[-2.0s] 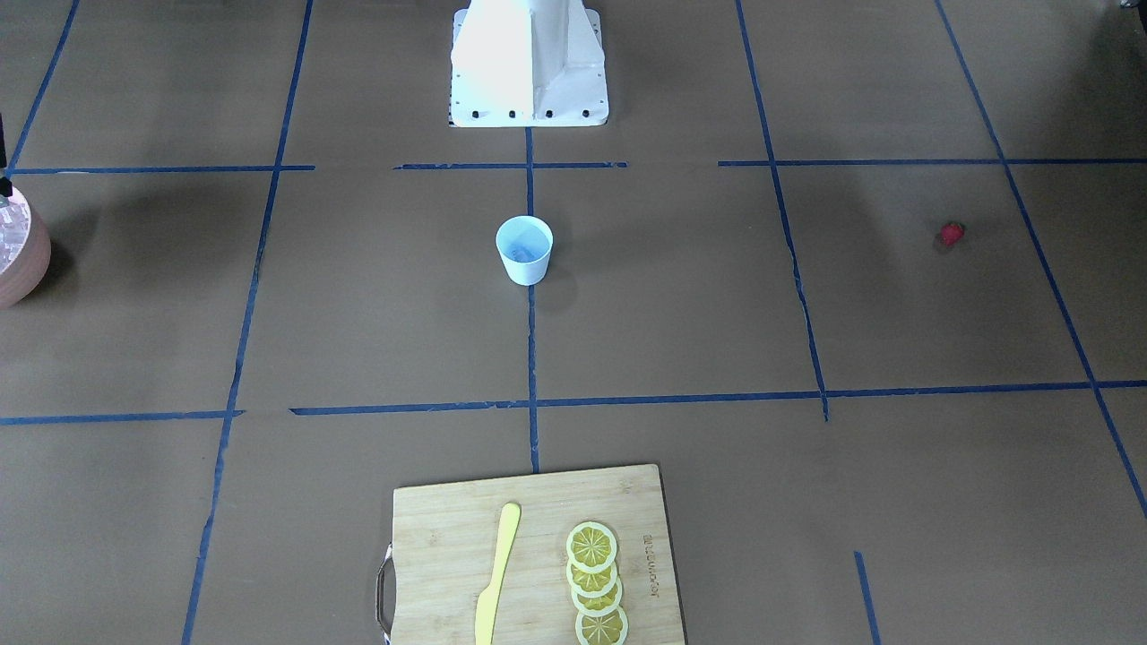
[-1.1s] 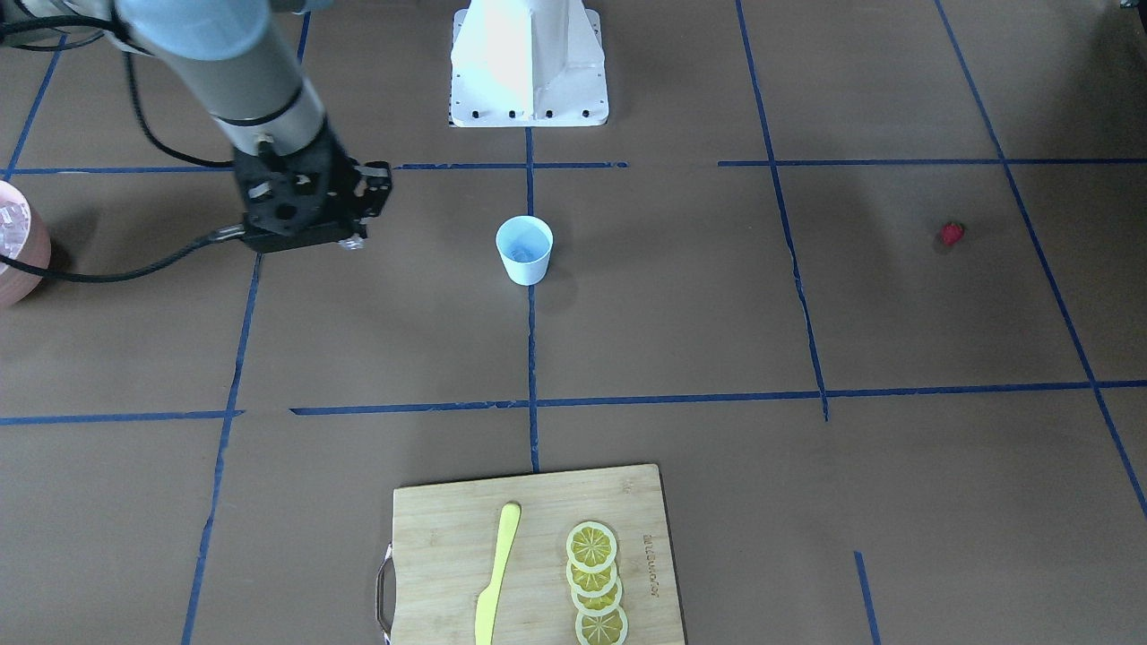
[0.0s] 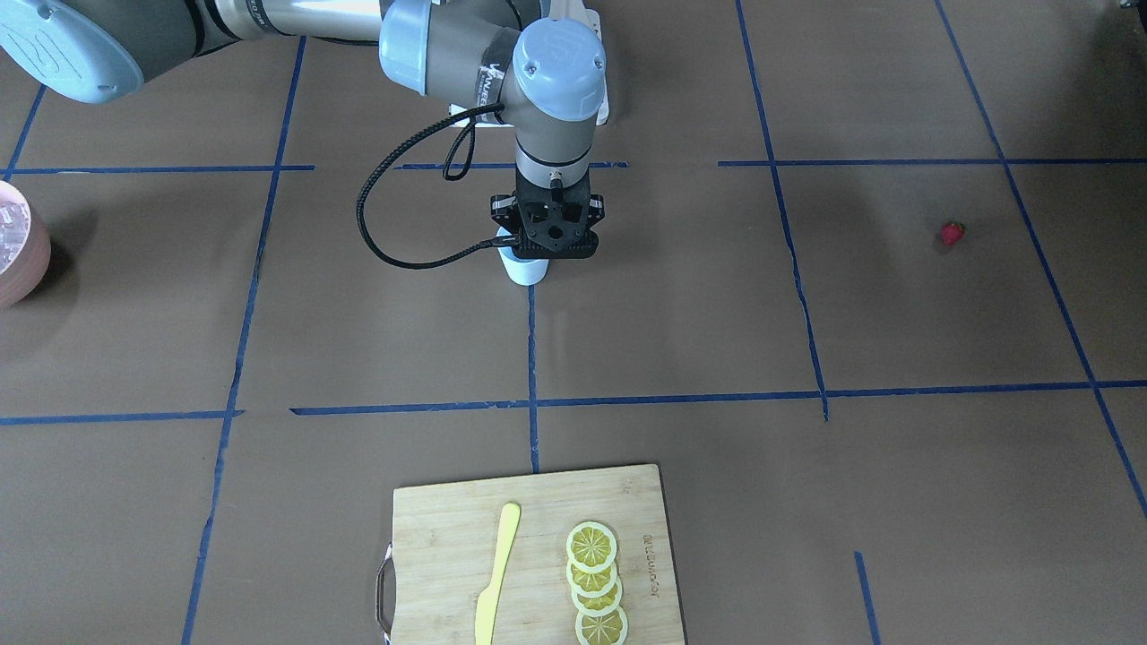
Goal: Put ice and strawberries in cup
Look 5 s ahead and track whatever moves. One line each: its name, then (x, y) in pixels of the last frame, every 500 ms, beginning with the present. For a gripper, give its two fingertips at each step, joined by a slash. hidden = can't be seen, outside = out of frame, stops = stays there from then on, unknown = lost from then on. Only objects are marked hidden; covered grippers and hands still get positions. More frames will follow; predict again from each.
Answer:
left gripper: (541, 251)/(557, 251) (532, 250)/(549, 250) (524, 249)/(540, 249) (522, 247)/(539, 247) (519, 245)/(544, 245) (497, 240)/(569, 244) (388, 232)/(470, 230) (278, 225)/(369, 217) (127, 226)/(212, 217) (0, 233)/(74, 228) outside
right gripper: outside outside outside outside outside outside outside outside (1038, 227)/(1104, 235) (984, 223)/(1044, 229) (935, 228)/(990, 233)

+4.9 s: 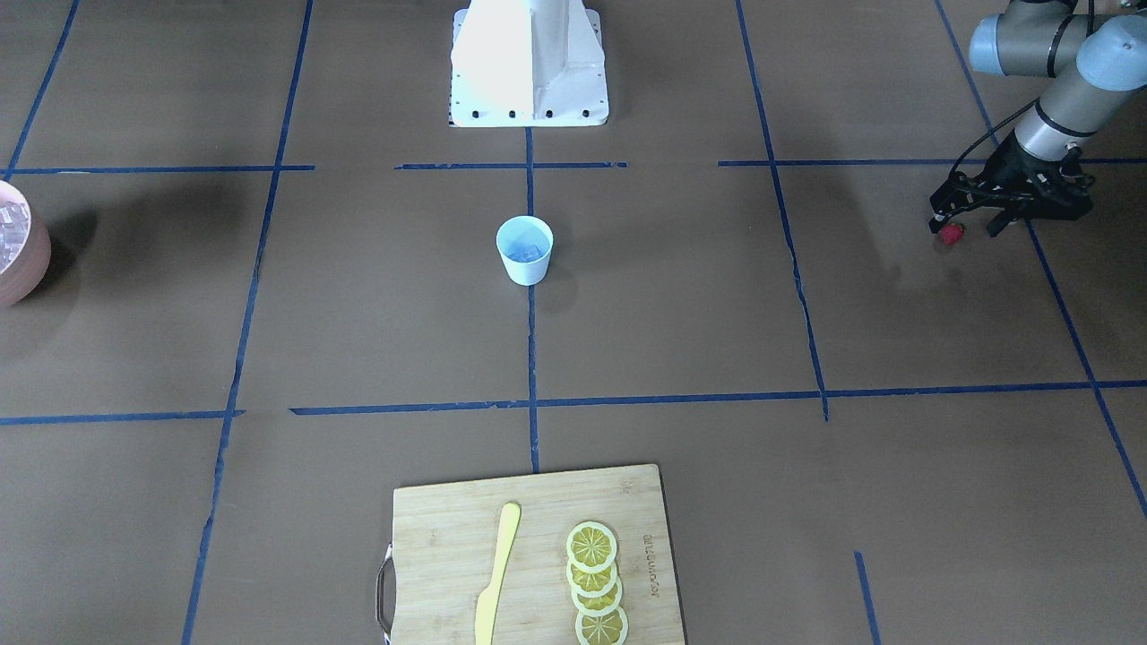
red strawberry: (952, 233) (952, 233) (952, 233) (950, 231) (924, 225) (859, 220) (794, 214) (688, 209) (590, 206) (549, 217) (529, 228)
right gripper: (935, 228)/(991, 233) (935, 230)/(985, 234) (935, 233)/(978, 236) (936, 232)/(968, 234) (913, 226)/(935, 229) (847, 222)/(870, 223) (781, 217)/(806, 218) (676, 212)/(702, 211) (578, 210)/(605, 208) (537, 221)/(563, 219) (513, 225)/(546, 224)

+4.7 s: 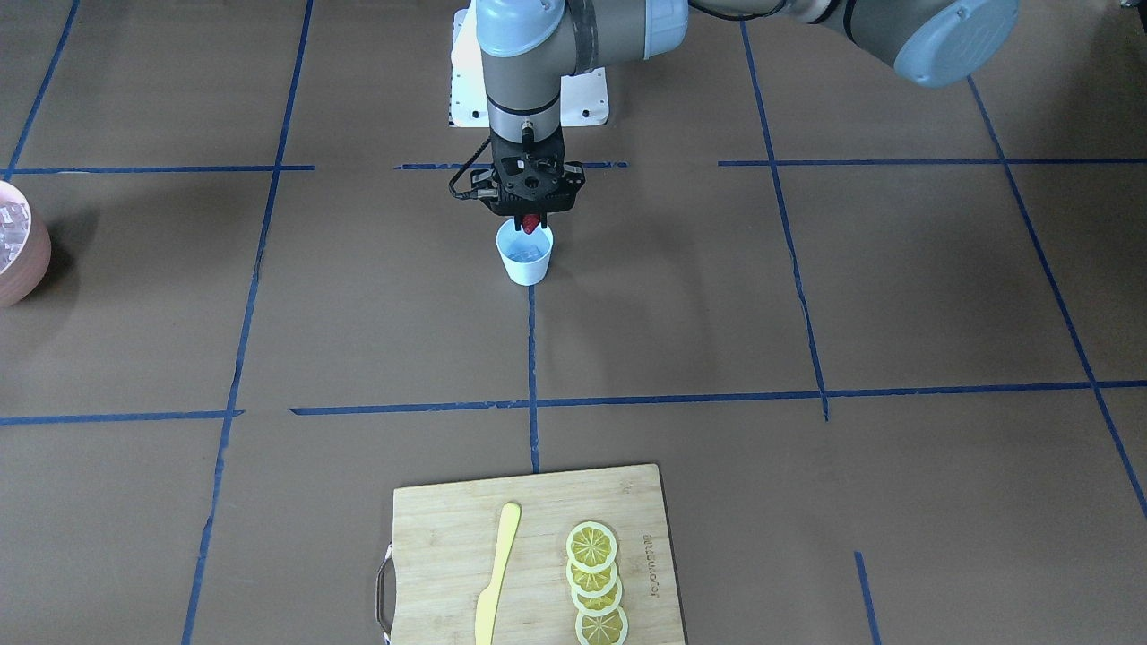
red strawberry: (529, 222) (529, 234) (530, 245) stops
right gripper: (518, 226)/(543, 224) (509, 225)/(549, 223) (499, 224)/(556, 223) (500, 224)/(568, 222) (511, 226)/(585, 222) (648, 243)/(725, 246) (813, 265)/(892, 274) (985, 283)/(1046, 294) (1136, 292)/(1145, 296) outside outside

